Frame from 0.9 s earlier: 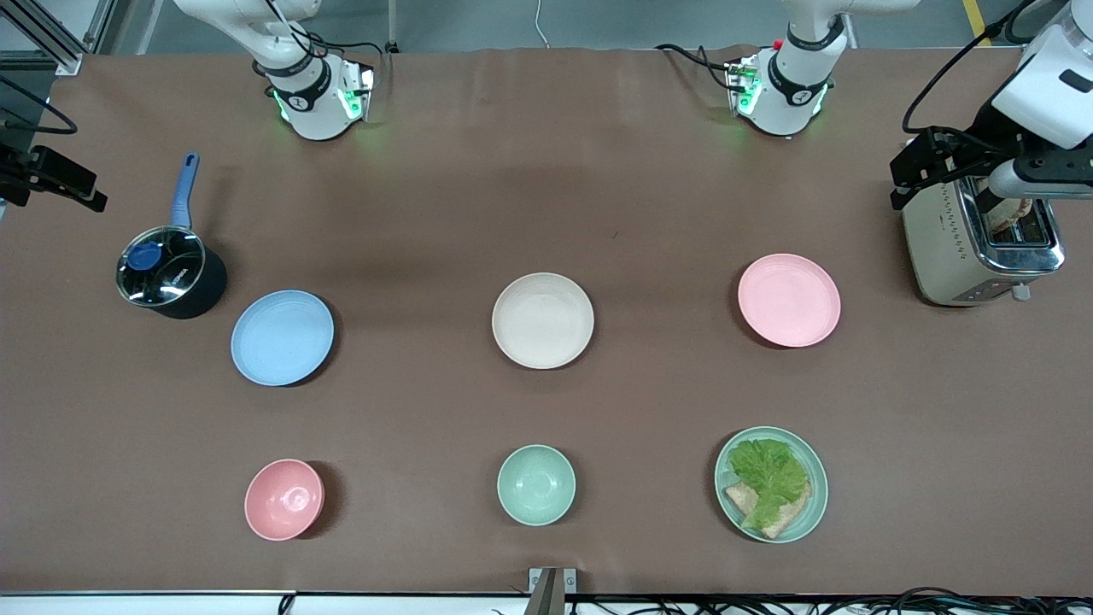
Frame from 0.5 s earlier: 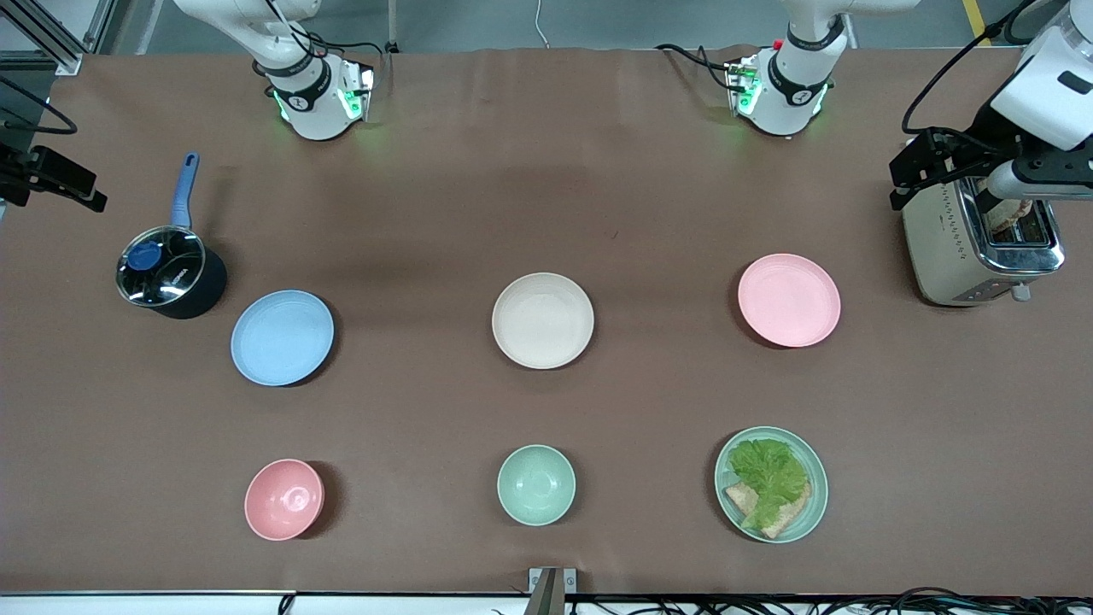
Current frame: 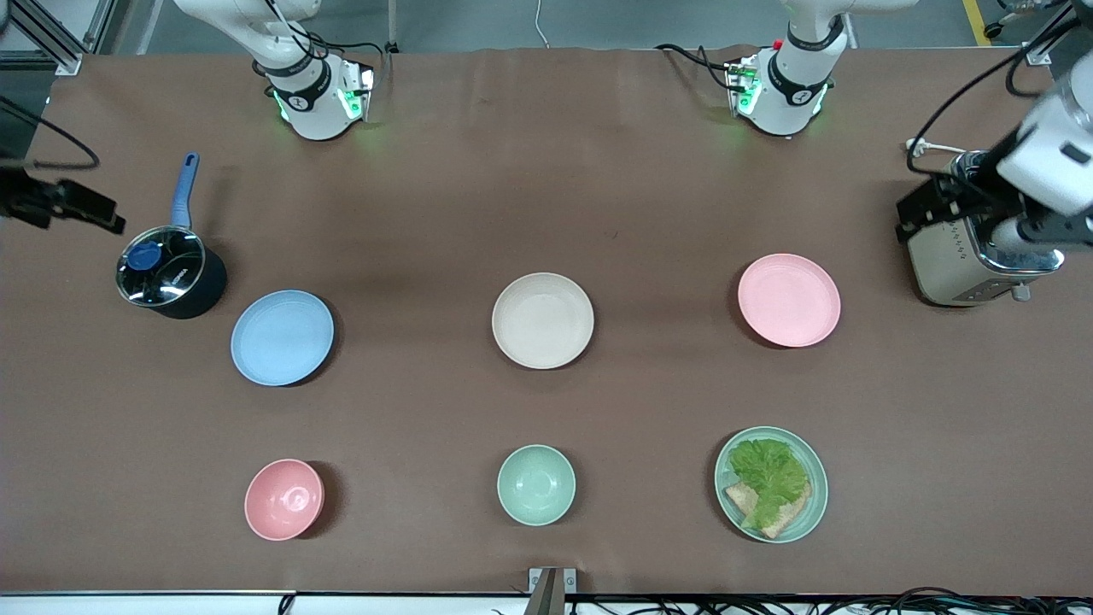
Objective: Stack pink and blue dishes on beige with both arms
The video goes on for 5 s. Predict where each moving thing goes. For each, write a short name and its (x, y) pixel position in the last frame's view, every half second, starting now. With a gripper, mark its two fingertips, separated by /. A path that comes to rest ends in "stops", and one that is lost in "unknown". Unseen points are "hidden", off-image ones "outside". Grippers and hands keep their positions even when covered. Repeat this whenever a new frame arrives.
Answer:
blue plate: (282, 337) (282, 337) (282, 337) (282, 337) (285, 330) (290, 321) (297, 312) (332, 305) (364, 300) (393, 301) (429, 303)
pink plate: (789, 299) (789, 299) (789, 299) (789, 299) (789, 299) (789, 299) (790, 298) (807, 291) (771, 286) (662, 290) (573, 302)
robot's left gripper: (902, 240)/(974, 239) (909, 315)/(966, 318) (850, 312)/(893, 321) (830, 312)/(869, 323) (832, 312)/(868, 323) (826, 308)/(853, 316) (829, 311)/(834, 313) (854, 309)/(855, 309) (822, 304)/(824, 306) (705, 301)/(707, 302) (614, 305)/(616, 305)
robot's right gripper: (55, 225)/(123, 230) (126, 305)/(178, 304) (180, 328)/(221, 325) (225, 332)/(253, 330) (244, 331)/(246, 331) (190, 313)/(193, 313) (240, 301)/(243, 302) (291, 292)/(294, 292) (299, 291)/(302, 291) (331, 291)/(334, 291) (377, 293)/(380, 293)

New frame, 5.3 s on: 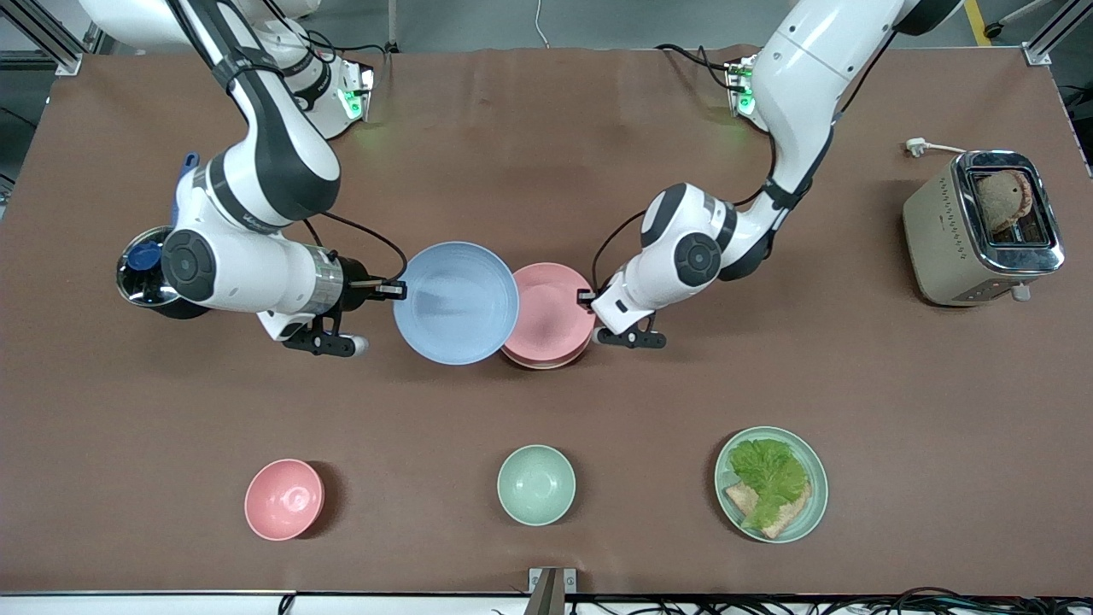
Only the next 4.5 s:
blue plate: (456, 302) (473, 302) (512, 299) (546, 297) (546, 303) stops
robot's left gripper: (588, 309)/(590, 309) (584, 323)/(595, 324) (624, 336)/(672, 342) (714, 320)/(774, 326) (780, 241)/(849, 247) (868, 194)/(941, 203) (862, 185)/(935, 194) (890, 196)/(965, 203) (906, 202)/(982, 207) (911, 202)/(987, 206)
robot's right gripper: (401, 292)/(403, 292) (421, 291)/(423, 291) (477, 283)/(479, 283) (499, 285)/(501, 285) (499, 289)/(503, 290) (473, 293)/(503, 297) (304, 280)/(354, 293) (107, 239)/(163, 258) (30, 198)/(96, 211) (16, 200)/(86, 210)

